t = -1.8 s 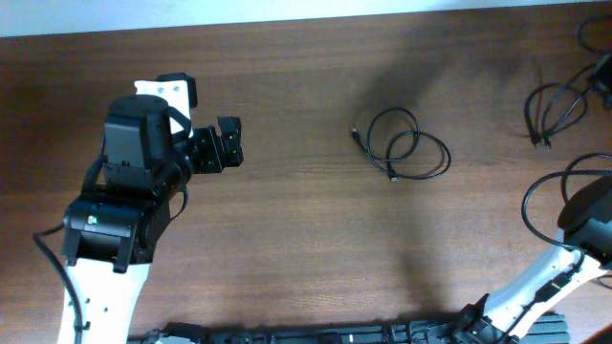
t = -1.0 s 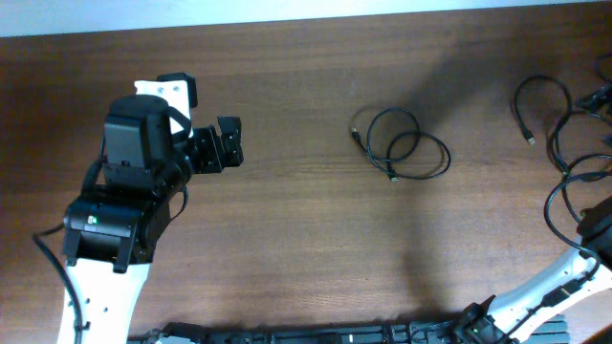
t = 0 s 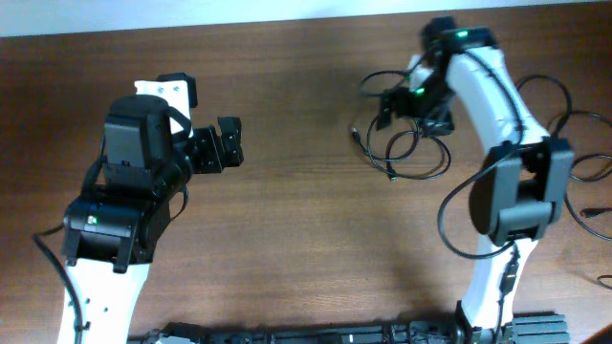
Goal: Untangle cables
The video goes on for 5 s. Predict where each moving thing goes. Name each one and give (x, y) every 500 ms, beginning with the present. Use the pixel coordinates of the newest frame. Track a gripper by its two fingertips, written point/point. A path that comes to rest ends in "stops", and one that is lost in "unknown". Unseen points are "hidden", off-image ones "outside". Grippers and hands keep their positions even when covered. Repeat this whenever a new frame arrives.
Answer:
short coiled black cable: (403, 147) (402, 148) (402, 148) (402, 149) (452, 85) (506, 31) (549, 26) (509, 54) (510, 60) stops
robot's right gripper: (377, 128)/(418, 135) (349, 151)/(392, 150) (359, 157)/(398, 146) (374, 161)/(374, 161) (393, 137)/(394, 137) (492, 32)/(492, 32) outside (468, 64)/(507, 69) (473, 84)/(521, 89) (465, 105)/(520, 111) (447, 100)/(497, 110)

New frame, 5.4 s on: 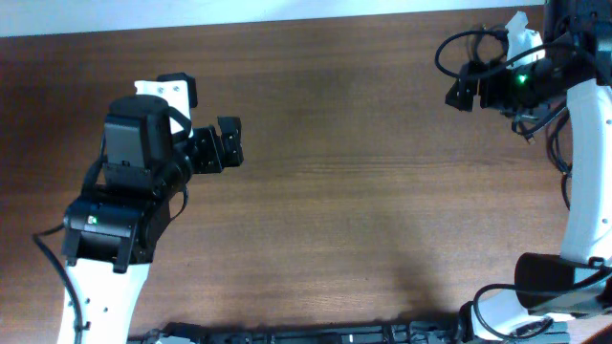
robot's left gripper: (183, 127)/(238, 122) (178, 135)/(234, 129) (181, 152)/(235, 154) (173, 166)/(228, 173) (166, 184)/(222, 189) (166, 191)/(221, 196) (167, 201)/(218, 203) stops
robot's right gripper: (447, 100)/(497, 110) (447, 100)/(497, 110) (447, 100)/(497, 110) (447, 100)/(497, 110) (447, 100)/(497, 110) (447, 100)/(497, 110) (447, 100)/(497, 110) (447, 100)/(497, 110) (447, 100)/(497, 110) (447, 98)/(496, 108) (416, 51)/(470, 46)

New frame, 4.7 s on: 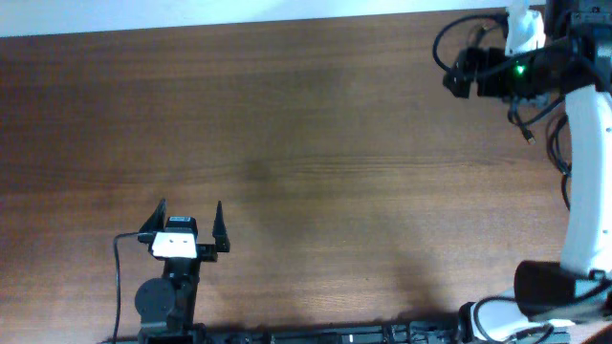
robot's right gripper: (443, 77)/(493, 83) (401, 51)/(456, 41) (395, 116)/(443, 106) (397, 142)/(444, 130) (405, 168)/(453, 154) (402, 190)/(448, 177) (408, 197)/(455, 183) (408, 197)/(455, 183) (409, 196)/(457, 183) (411, 195)/(458, 183) (418, 192)/(466, 182)

